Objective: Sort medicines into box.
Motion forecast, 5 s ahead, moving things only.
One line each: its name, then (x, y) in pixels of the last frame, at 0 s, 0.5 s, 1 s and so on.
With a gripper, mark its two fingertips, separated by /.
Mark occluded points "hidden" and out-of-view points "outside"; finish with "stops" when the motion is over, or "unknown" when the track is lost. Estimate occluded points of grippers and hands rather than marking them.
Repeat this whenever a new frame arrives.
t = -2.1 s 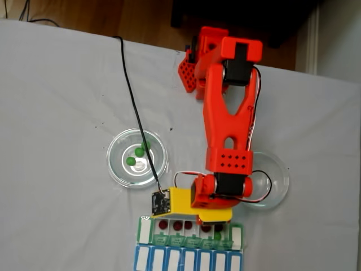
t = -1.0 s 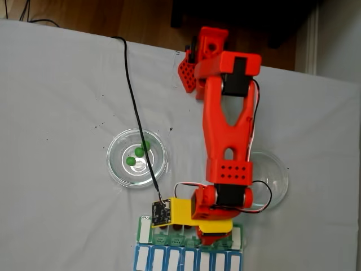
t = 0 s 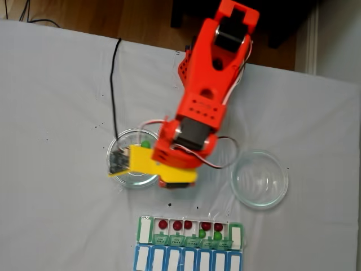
red robot gripper: (171, 172)/(171, 183) (153, 158)/(153, 168) (139, 150)/(138, 159) (134, 152)/(131, 164) (132, 153)/(128, 170) (132, 154)/(129, 172) (132, 155)/(129, 174) (133, 156)/(129, 174) (133, 156)/(129, 173) stops

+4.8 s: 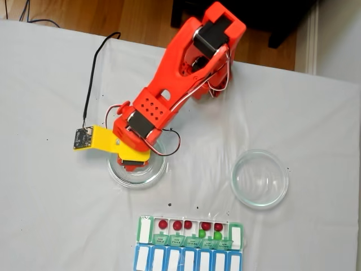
red robot gripper: (133, 156)/(130, 171) (133, 157)/(130, 169) (133, 158)/(130, 168) (144, 172)/(142, 182) (160, 190)/(158, 200) (178, 208)/(177, 219) (193, 224)/(192, 234) (193, 227)/(192, 241) (193, 227)/(192, 243) (183, 212)/(183, 226) (168, 186)/(168, 198)

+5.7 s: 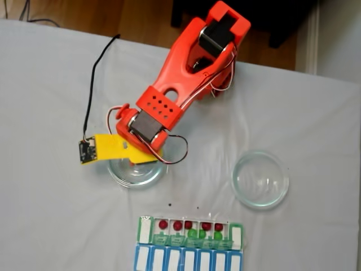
red robot gripper: (146, 150)/(147, 159) (139, 146)/(140, 154) (139, 145)/(140, 156) (139, 145)/(141, 162) (138, 146)/(140, 163) (138, 147)/(141, 165) (140, 148)/(143, 167) stops

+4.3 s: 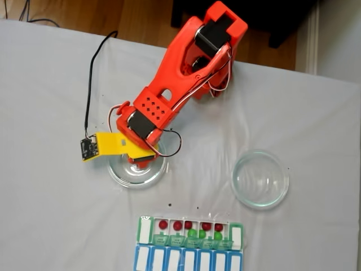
red robot gripper: (140, 150)/(142, 168) (140, 150)/(142, 167) (140, 151)/(142, 166) (140, 153)/(141, 165) (140, 157)/(140, 167) (149, 180)/(148, 190) (157, 203)/(156, 214) (165, 212)/(163, 223) (172, 218)/(171, 228) (176, 222)/(175, 232) (177, 228)/(176, 239)

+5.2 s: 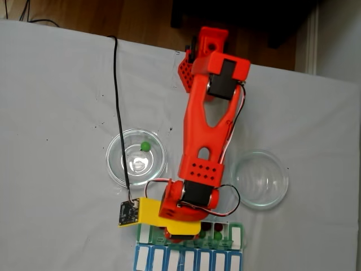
red robot gripper: (177, 231)/(176, 242) (177, 231)/(175, 250) (183, 217)/(182, 227) (178, 178)/(178, 188) (151, 151)/(150, 160) (143, 148)/(141, 158) (143, 148)/(140, 161) (144, 148)/(139, 164) (143, 148)/(137, 163) (140, 151)/(135, 167) (136, 156)/(132, 174)

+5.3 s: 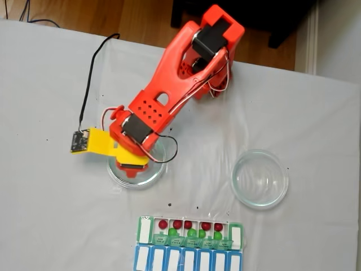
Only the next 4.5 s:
red robot gripper: (134, 159)/(131, 177) (132, 156)/(129, 171) (132, 152)/(128, 166) (127, 153)/(122, 168) (125, 155)/(120, 169) (125, 156)/(120, 171) (124, 157)/(119, 171) (124, 158)/(119, 172) (124, 159)/(119, 172) (125, 157)/(121, 169)

